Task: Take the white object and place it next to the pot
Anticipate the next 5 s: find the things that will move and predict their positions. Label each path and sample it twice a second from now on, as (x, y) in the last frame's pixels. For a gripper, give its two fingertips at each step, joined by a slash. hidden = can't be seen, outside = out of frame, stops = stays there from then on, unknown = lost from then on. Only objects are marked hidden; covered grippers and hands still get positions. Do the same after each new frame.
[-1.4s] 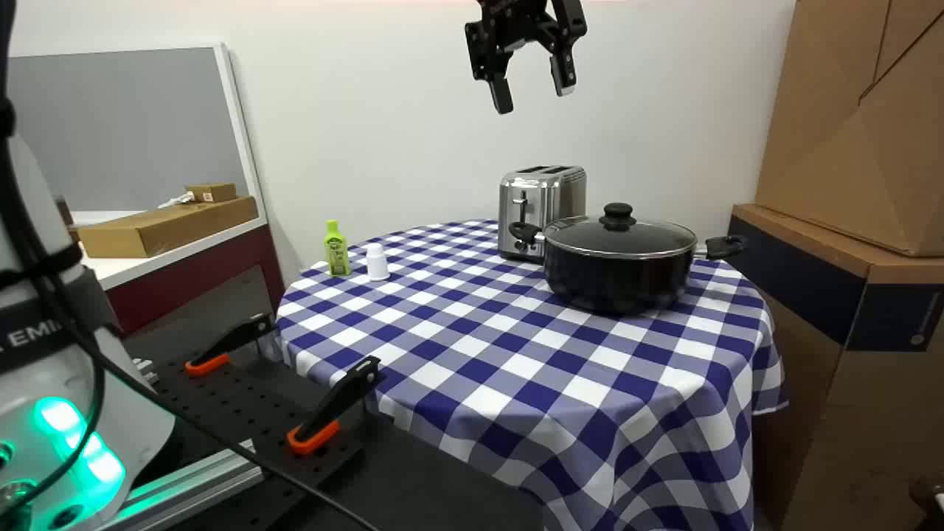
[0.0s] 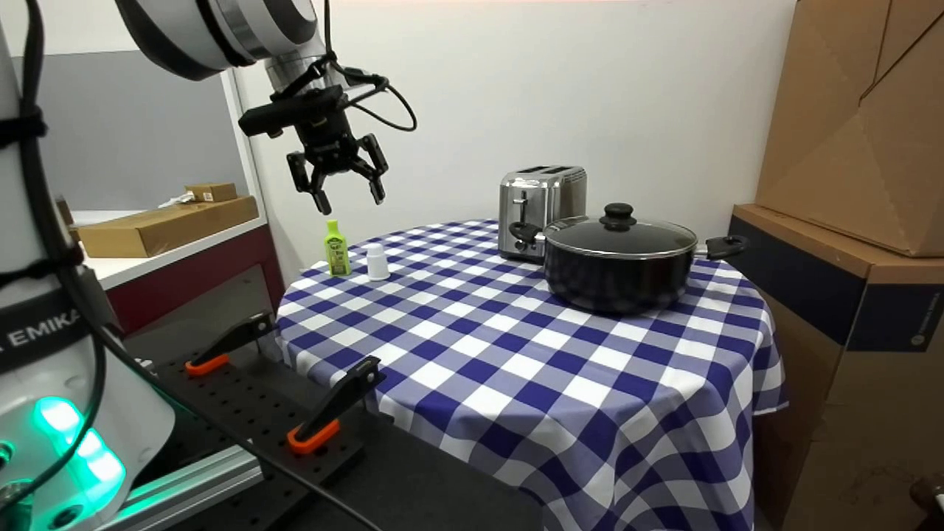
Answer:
white plastic cup: (376, 263) (376, 263) (376, 263) (376, 263) (376, 263) (376, 263) (366, 257) (423, 200) (538, 177) (622, 184) (628, 244)
gripper: (379, 203)/(331, 213) (393, 226)/(346, 235) (395, 237)/(350, 245) (395, 237)/(352, 243) (401, 241)/(360, 249) (386, 253)/(364, 258) (374, 250)/(356, 251) (428, 195)/(411, 195) (536, 158)/(516, 157) (669, 171)/(640, 171) (643, 234)/(616, 231)

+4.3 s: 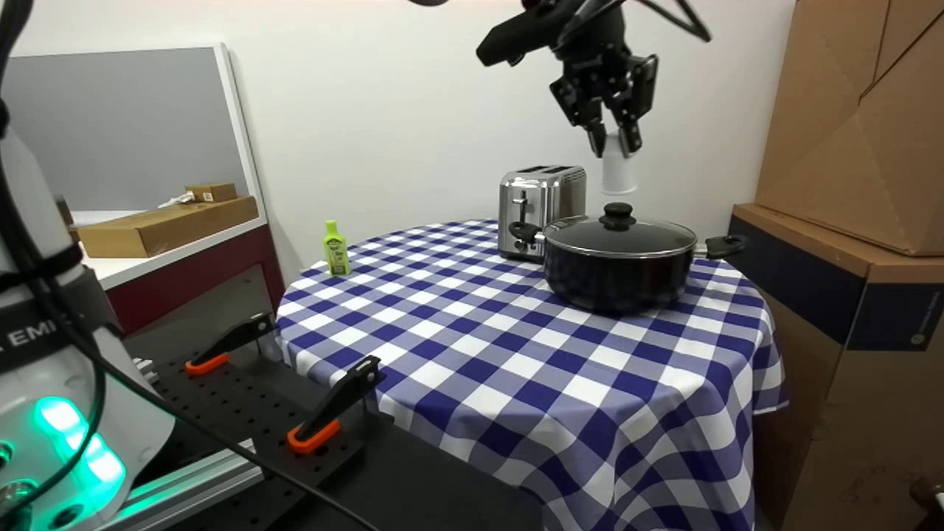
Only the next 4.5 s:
white plastic cup: (618, 164) (630, 225) (605, 277) (595, 320) (586, 333) (580, 331) stops
gripper: (633, 156)/(607, 156) (664, 216)/(635, 213) (616, 268)/(593, 263) (610, 318)/(587, 313) (598, 327)/(576, 323) (588, 318)/(556, 312) (581, 293)/(535, 286) (509, 238)/(466, 232) (443, 167)/(404, 162) unknown

